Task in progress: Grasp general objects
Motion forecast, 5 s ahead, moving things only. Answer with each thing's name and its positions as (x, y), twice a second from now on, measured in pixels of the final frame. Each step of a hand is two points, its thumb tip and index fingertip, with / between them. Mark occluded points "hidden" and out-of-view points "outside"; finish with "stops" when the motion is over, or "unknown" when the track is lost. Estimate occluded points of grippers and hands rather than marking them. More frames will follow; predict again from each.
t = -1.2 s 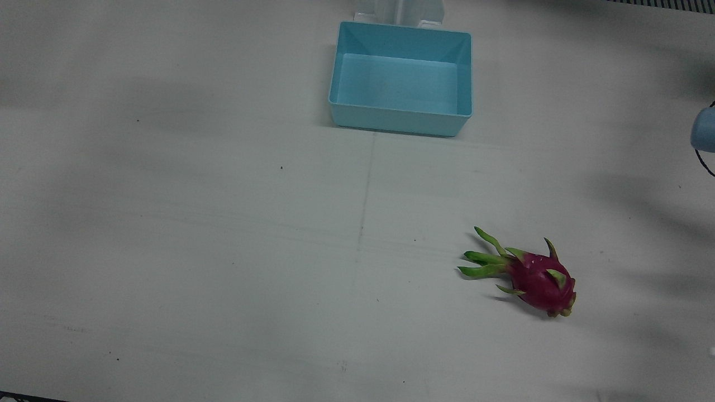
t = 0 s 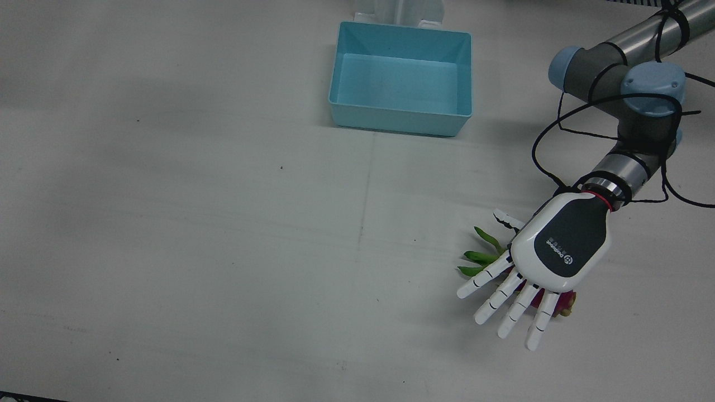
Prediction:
pink dragon fruit: (532, 277) (532, 277) (532, 277) (532, 277) (532, 277) (532, 277) (531, 276) (527, 267) (524, 259) (524, 231) (529, 179)
five-fingered robot hand: (497, 213)/(460, 294) (511, 220)/(476, 302) (525, 227)/(493, 310) (538, 234)/(507, 317) (539, 241)/(510, 317) (541, 249)/(513, 317) (543, 253)/(516, 316) (545, 246)/(518, 307) (547, 239)/(521, 297) (551, 212)/(523, 271) (558, 161)/(525, 224)

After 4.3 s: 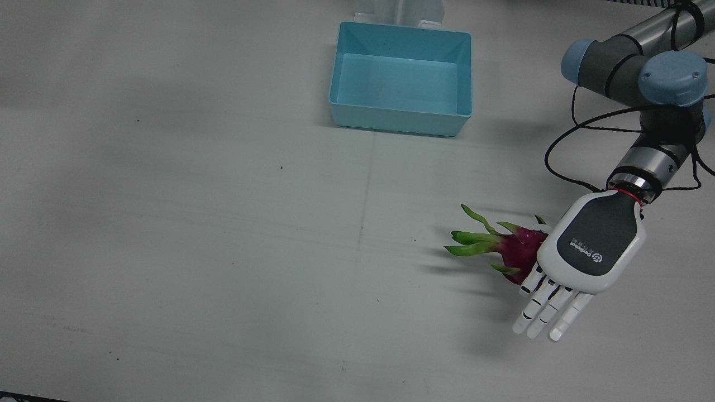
pink dragon fruit: (522, 255) (527, 202) (532, 150) hidden hidden hidden hidden hidden hidden (420, 86) (420, 91)
five-fingered robot hand: (549, 236)/(523, 293) (555, 184)/(524, 246) (561, 133)/(526, 199) outside outside outside outside outside outside outside outside

